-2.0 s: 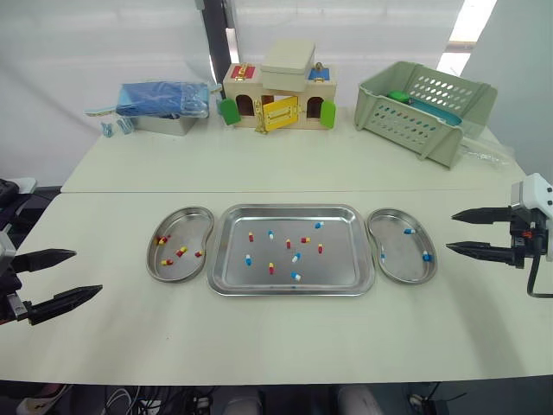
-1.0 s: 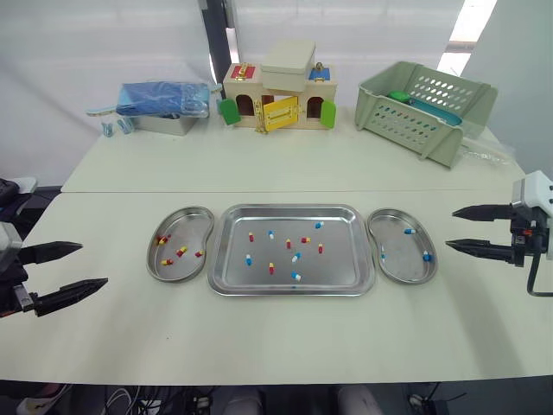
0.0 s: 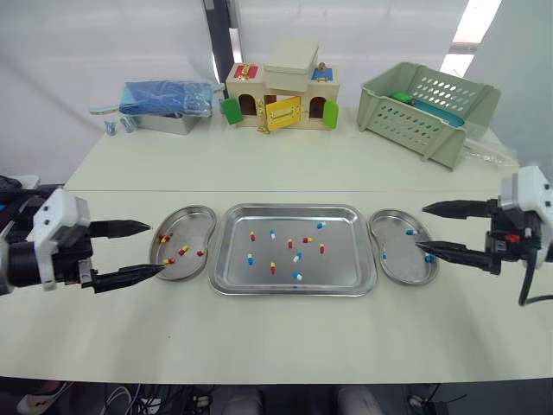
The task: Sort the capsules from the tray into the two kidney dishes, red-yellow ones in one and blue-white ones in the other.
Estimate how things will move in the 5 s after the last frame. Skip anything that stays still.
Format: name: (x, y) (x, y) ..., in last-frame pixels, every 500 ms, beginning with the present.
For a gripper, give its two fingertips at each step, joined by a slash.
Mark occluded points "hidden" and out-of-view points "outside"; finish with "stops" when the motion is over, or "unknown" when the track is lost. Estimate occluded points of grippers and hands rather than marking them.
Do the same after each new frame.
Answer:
blue-white capsule: (250, 259) (248, 259) (248, 259) (248, 259) hidden hidden hidden hidden (252, 255) (289, 222) (375, 218)
left gripper: (151, 227)/(165, 267) (122, 255)/(145, 299) (112, 265)/(139, 309) (116, 262)/(142, 305) (117, 261)/(143, 302) (116, 260)/(143, 301) (115, 259)/(143, 300) (115, 259)/(143, 300) (115, 258)/(144, 300) (118, 258)/(147, 300) (148, 251)/(172, 301)
right gripper: (422, 209)/(415, 244) (368, 211)/(369, 244) (324, 222)/(325, 251) (272, 237)/(269, 258) (250, 245)/(246, 262) (249, 249)/(244, 264) (247, 253)/(243, 267) (246, 256)/(242, 267) (253, 250)/(250, 258) (289, 217)/(288, 226) (377, 212)/(372, 221)

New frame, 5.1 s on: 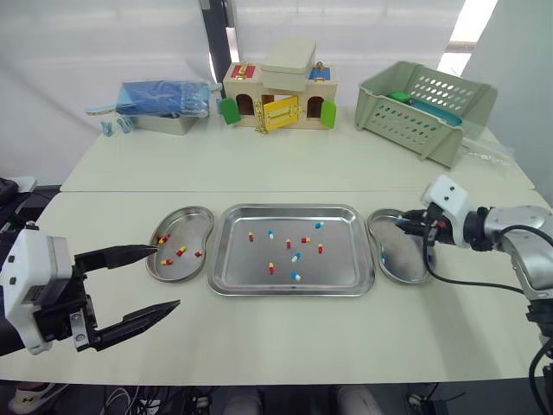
blue-white capsule: (398, 220) (399, 243) (387, 240) (386, 235) (384, 234) (381, 233) (385, 234) hidden hidden (382, 234) (381, 234)
left gripper: (158, 249)/(181, 301) (188, 264)/(204, 324) (172, 275)/(191, 331) (137, 270)/(162, 315) (120, 260)/(147, 301) (126, 259)/(152, 300) (127, 264)/(155, 305) (130, 251)/(163, 290) (189, 219)/(211, 256) (234, 211)/(243, 239) (248, 223)/(253, 241)
right gripper: (401, 215)/(396, 224) (408, 232)/(400, 251) (415, 211)/(404, 242) (448, 208)/(438, 242) (491, 217)/(477, 253) (488, 221)/(472, 256) (370, 177)/(363, 216) (299, 197)/(291, 233) (360, 221)/(347, 261) (410, 247)/(389, 288) (415, 253)/(391, 294)

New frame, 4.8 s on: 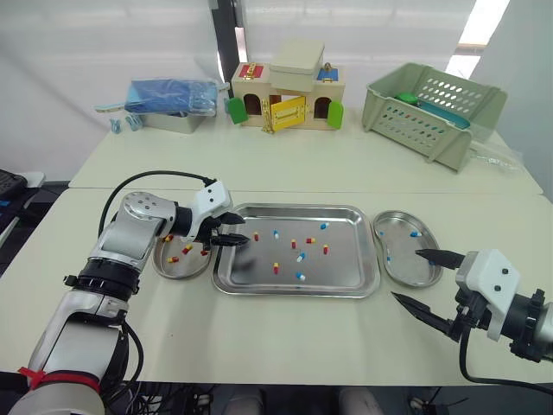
red-yellow capsule: (256, 236) (257, 236) (257, 236) (257, 235) (256, 236) (243, 213) (226, 214) (208, 222) stops
left gripper: (245, 221)/(250, 239) (251, 227)/(257, 244) (257, 225)/(263, 242) (257, 228)/(261, 240) (257, 231)/(260, 240) (244, 209)/(246, 217) (219, 205)/(229, 220) (192, 208)/(212, 231) (151, 235)/(175, 264) (136, 263)/(162, 294) (146, 270)/(171, 303)
right gripper: (415, 252)/(391, 292) (415, 255)/(391, 296) (417, 255)/(394, 298) (425, 260)/(401, 302) (422, 256)/(399, 300) (420, 251)/(398, 294) (414, 247)/(394, 291) (408, 244)/(390, 288) (411, 245)/(396, 288) (416, 246)/(405, 288) (403, 235)/(393, 278)

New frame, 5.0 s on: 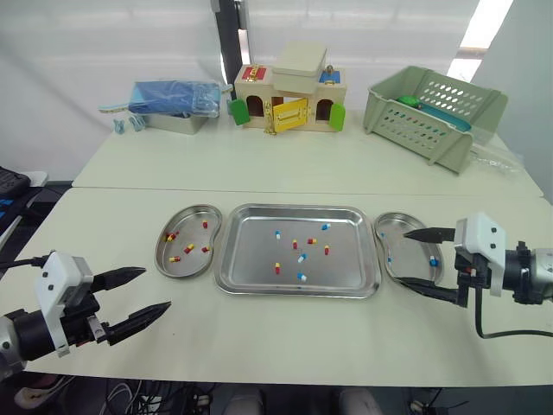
red-yellow capsule: (277, 268) (283, 267) (280, 267) (277, 268) (277, 268) (277, 268) (278, 269) (259, 242) (191, 236) (192, 251) (195, 259)
left gripper: (146, 270)/(171, 303) (173, 259)/(197, 297) (251, 232)/(256, 272) (274, 256)/(272, 278) (281, 256)/(281, 278) (282, 259)/(283, 274) (283, 265)/(283, 275) (263, 237)/(265, 246) (188, 228)/(196, 237) (176, 222)/(193, 244) (156, 243)/(179, 272)
right gripper: (403, 235)/(393, 278) (372, 216)/(365, 259) (400, 236)/(386, 278) (414, 251)/(396, 293) (414, 249)/(394, 290) (418, 254)/(398, 297) (419, 252)/(399, 294) (415, 251)/(396, 294) (409, 250)/(392, 293) stops

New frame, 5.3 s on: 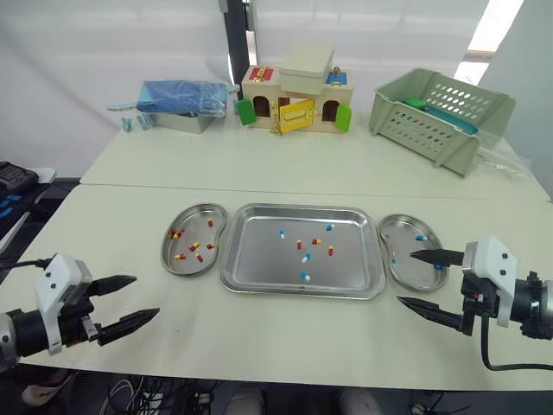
blue-white capsule: (387, 237) (385, 236) (383, 235) hidden hidden (379, 233) stops
red-yellow capsule: (210, 222) (208, 223) (203, 224) stops
red-yellow capsule: (199, 257) (197, 257) (193, 259) (192, 259) (191, 259) (190, 260) (188, 262) (187, 262) (187, 261) (189, 261) hidden
blue-white capsule: (282, 234) (280, 235) (277, 235) (275, 234) (274, 234) (273, 235) (272, 235) (270, 235) (272, 235) (275, 234) (309, 241)
left gripper: (137, 278)/(160, 310) (145, 282)/(169, 316) (160, 266)/(187, 302) (159, 269)/(190, 303) (156, 266)/(189, 301) (154, 265)/(189, 299) (154, 265)/(189, 299) (154, 264)/(189, 298) (153, 265)/(188, 299) (152, 266)/(187, 301) (165, 265)/(197, 302)
right gripper: (410, 254)/(397, 297) (401, 242)/(389, 285) (347, 214)/(337, 254) (289, 206)/(278, 237) (282, 218)/(270, 242) (275, 229)/(265, 245) (273, 230)/(267, 241) (271, 231)/(267, 240) (273, 230)/(269, 239) (276, 229)/(273, 238) (316, 229)/(310, 241)

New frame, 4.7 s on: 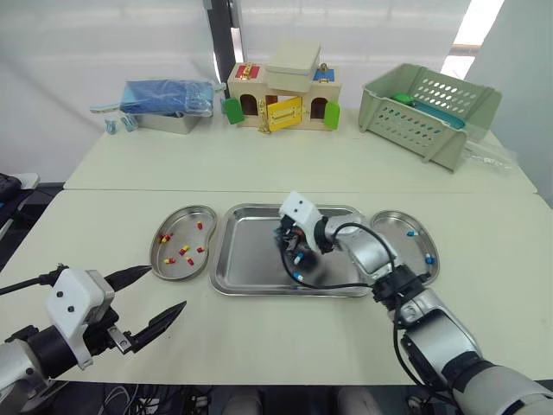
blue-white capsule: (276, 233) (331, 246) (385, 259) (398, 260) (398, 259) (397, 259) hidden hidden hidden hidden (397, 259)
blue-white capsule: (298, 276) (300, 276) (301, 277) (303, 277) (304, 277) (302, 276) (302, 276) (301, 276) (300, 276) (300, 276) (327, 224)
left gripper: (152, 267)/(187, 302) (174, 263)/(204, 302) (195, 259)/(220, 303) (172, 265)/(197, 305) (157, 269)/(181, 306) (164, 260)/(189, 299) (171, 260)/(199, 298) (168, 265)/(197, 301) stops
right gripper: (277, 229)/(275, 238) (342, 230)/(334, 243) (407, 230)/(393, 249) (417, 253)/(407, 289) (416, 267)/(410, 315) (366, 227)/(359, 269) (314, 249)/(309, 278) (302, 263)/(300, 281) (298, 267)/(296, 282) (297, 270)/(296, 279) (325, 220)/(324, 227)

